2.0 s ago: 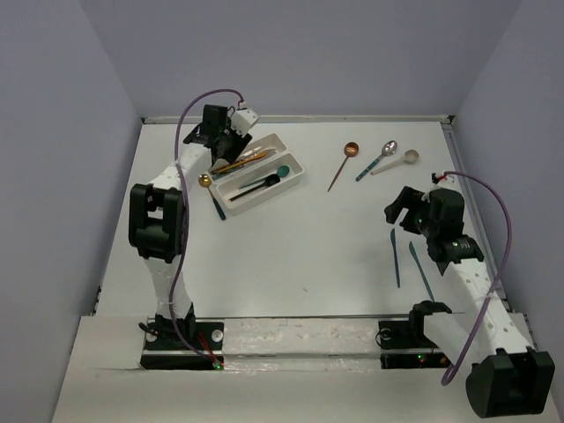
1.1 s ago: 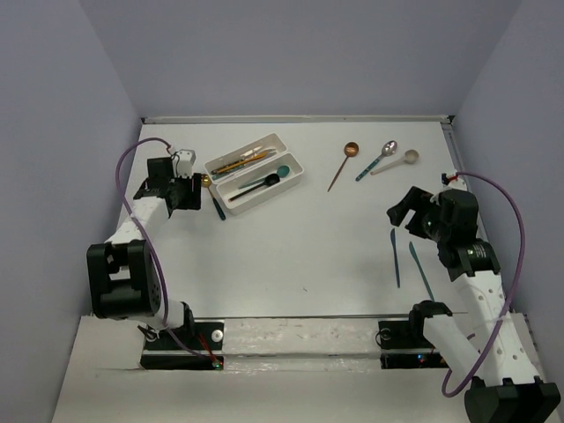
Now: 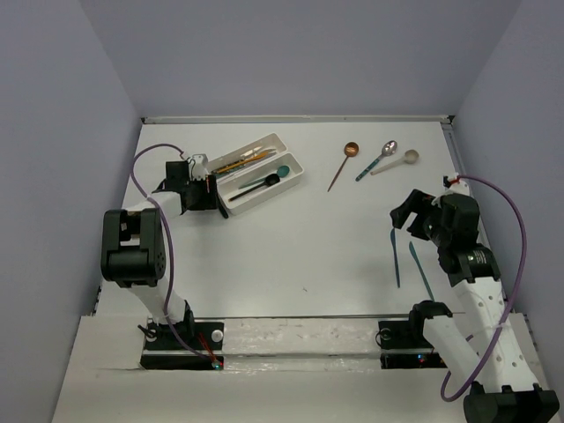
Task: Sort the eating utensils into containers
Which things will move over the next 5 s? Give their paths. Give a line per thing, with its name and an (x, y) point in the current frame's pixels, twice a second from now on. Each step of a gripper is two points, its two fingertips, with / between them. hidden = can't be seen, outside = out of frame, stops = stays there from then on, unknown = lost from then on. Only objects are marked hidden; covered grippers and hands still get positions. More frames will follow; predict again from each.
gold spoon with dark green handle: (213, 196) (215, 194) (216, 194) (216, 194) (216, 194) (217, 193) (215, 191) (203, 181) (198, 183) (197, 189) (196, 190)
robot's left gripper: (203, 203)/(220, 203) (199, 203)/(219, 202) (198, 201)/(213, 201) (195, 200)/(209, 199) (189, 172)/(199, 171) (196, 180)/(203, 178) (201, 173)/(201, 173) (190, 161)/(190, 161) (182, 164)/(189, 164) (179, 178)/(193, 178) (189, 190)/(204, 192)

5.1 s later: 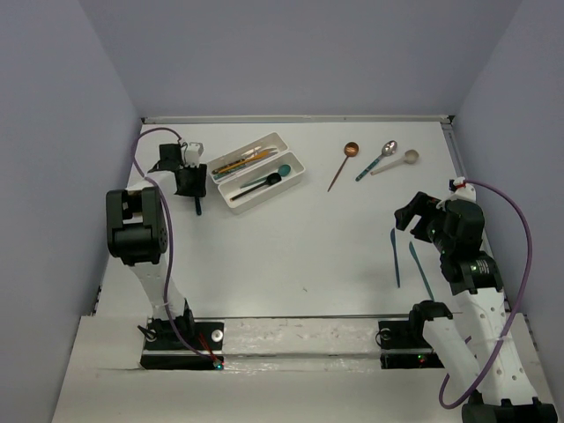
gold spoon with dark green handle: (196, 190) (194, 193) (191, 201) (189, 202) (189, 202) (188, 201) (185, 186) (214, 137) (266, 170) (263, 179) (259, 181)
robot's left gripper: (190, 191)/(204, 193) (194, 193)/(194, 193) (178, 199)/(178, 199) (177, 172)/(178, 173) (169, 197)/(185, 206) (181, 205)/(185, 207) (173, 203)/(173, 203) (216, 139)/(216, 139) (261, 176)/(261, 176) (255, 178)/(261, 185) (253, 167)/(264, 179)
robot's right gripper: (398, 210)/(423, 219) (398, 210)/(423, 219) (387, 210)/(411, 216) (375, 159)/(396, 165) (375, 144)/(399, 147) (379, 152)/(405, 155) (381, 150)/(406, 153) (381, 153)/(406, 158) (384, 163)/(409, 169) (391, 162)/(414, 170) (393, 158)/(408, 171)

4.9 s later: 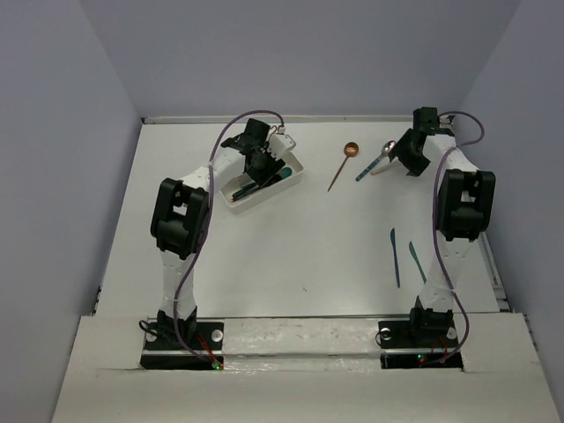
beige spoon: (397, 162) (397, 162) (397, 162) (387, 148) (356, 122) (345, 138) (338, 138) (320, 141) (246, 153) (263, 170) (262, 175)
robot's left gripper: (253, 168)/(265, 181) (244, 160)/(257, 173) (238, 160)/(251, 172) (244, 145)/(257, 157) (321, 118)/(335, 137) (331, 131)/(344, 147) (339, 149)/(339, 149) (315, 153)/(315, 153) (245, 169)/(246, 170) (253, 174)/(254, 175) (253, 177)/(256, 182)
robot's right gripper: (394, 161)/(410, 173) (394, 152)/(406, 165) (398, 161)/(403, 167) (410, 166)/(410, 167) (350, 116)/(351, 116) (339, 133)/(340, 134) (338, 133)/(339, 134) (327, 137)/(347, 151) (328, 149)/(350, 159) (361, 148)/(381, 159) (371, 154)/(390, 162)

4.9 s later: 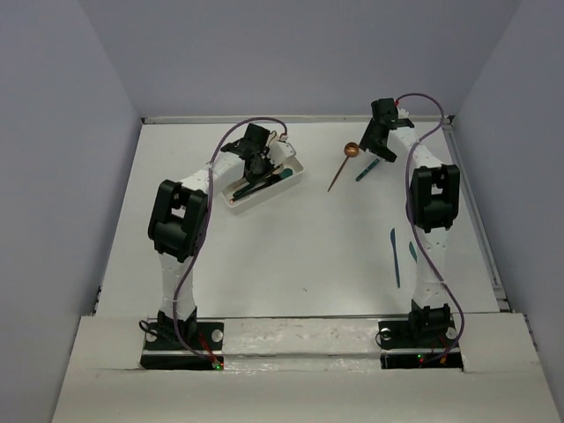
silver spoon with teal handle: (377, 160) (377, 160) (377, 160) (386, 149) (352, 124) (349, 125) (341, 130) (298, 153) (259, 178) stops
robot's left gripper: (253, 174)/(257, 180) (251, 175)/(258, 184) (250, 160)/(257, 169) (271, 146)/(280, 157) (323, 120)/(335, 132) (335, 138)/(346, 151) (338, 145)/(339, 145) (288, 166)/(288, 166) (252, 182)/(252, 182) (242, 181)/(246, 188) (241, 164)/(252, 179)
robot's right gripper: (369, 151)/(389, 159) (372, 157)/(391, 164) (379, 162)/(379, 163) (389, 144)/(390, 145) (354, 122)/(355, 123) (349, 122)/(350, 123) (341, 127)/(342, 128) (327, 131)/(349, 141) (335, 142)/(359, 150) (375, 183)/(401, 191) (380, 216)/(407, 219)

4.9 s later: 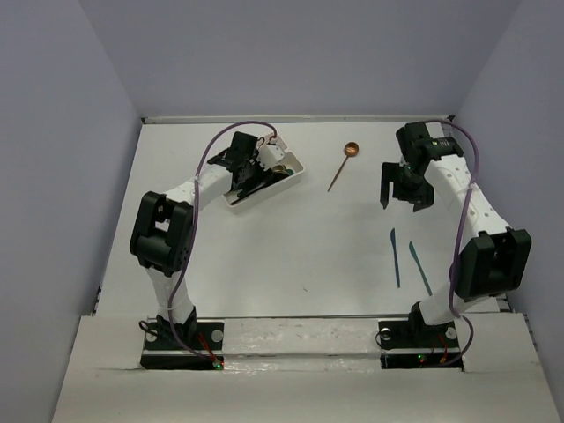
dark blue knife: (396, 257) (395, 257) (391, 259) (387, 245) (361, 162) (328, 120) (313, 119) (292, 126) (235, 152) (236, 161) (237, 162)
robot's left gripper: (241, 167)/(251, 182) (242, 164)/(254, 178) (236, 158)/(249, 172) (220, 154)/(234, 167) (244, 126)/(258, 140) (301, 143)/(313, 160) (297, 138)/(309, 151) (298, 142)/(298, 142) (237, 151)/(237, 151) (231, 156)/(233, 159) (230, 160)/(235, 168)
robot's right gripper: (386, 208)/(414, 211) (383, 255)/(408, 258) (384, 261)/(395, 263) (390, 262)/(390, 262) (371, 173)/(371, 173) (316, 127)/(316, 127) (304, 130)/(304, 130) (298, 132)/(298, 132) (337, 150)/(357, 156) (394, 195)/(421, 195) (402, 230)/(427, 223)

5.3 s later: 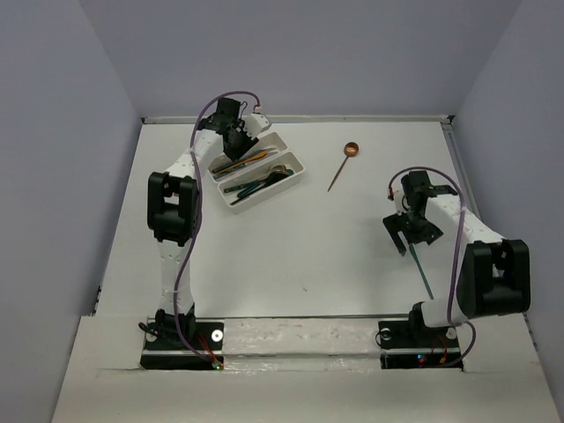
teal knife: (421, 270) (426, 265) (424, 258) (404, 231) (380, 200) (374, 197) (374, 196) (371, 190) (349, 157) (315, 127) (311, 123)
robot's left gripper: (233, 149)/(240, 157) (232, 140)/(240, 148) (214, 145)/(223, 152) (210, 147)/(219, 153) (219, 145)/(227, 152) (275, 146)/(281, 156) (264, 150)/(270, 160) (264, 149)/(271, 158) (284, 149)/(290, 160) (307, 134)/(315, 147) (312, 133)/(318, 145)
robot's right gripper: (404, 254)/(429, 243) (422, 271)/(428, 268) (425, 263)/(425, 263) (396, 209)/(396, 209) (391, 194)/(391, 194) (372, 194)/(384, 190) (371, 205)/(382, 201) (372, 200)/(372, 200) (354, 166)/(354, 166) (314, 134)/(314, 134) (308, 127)/(308, 127)

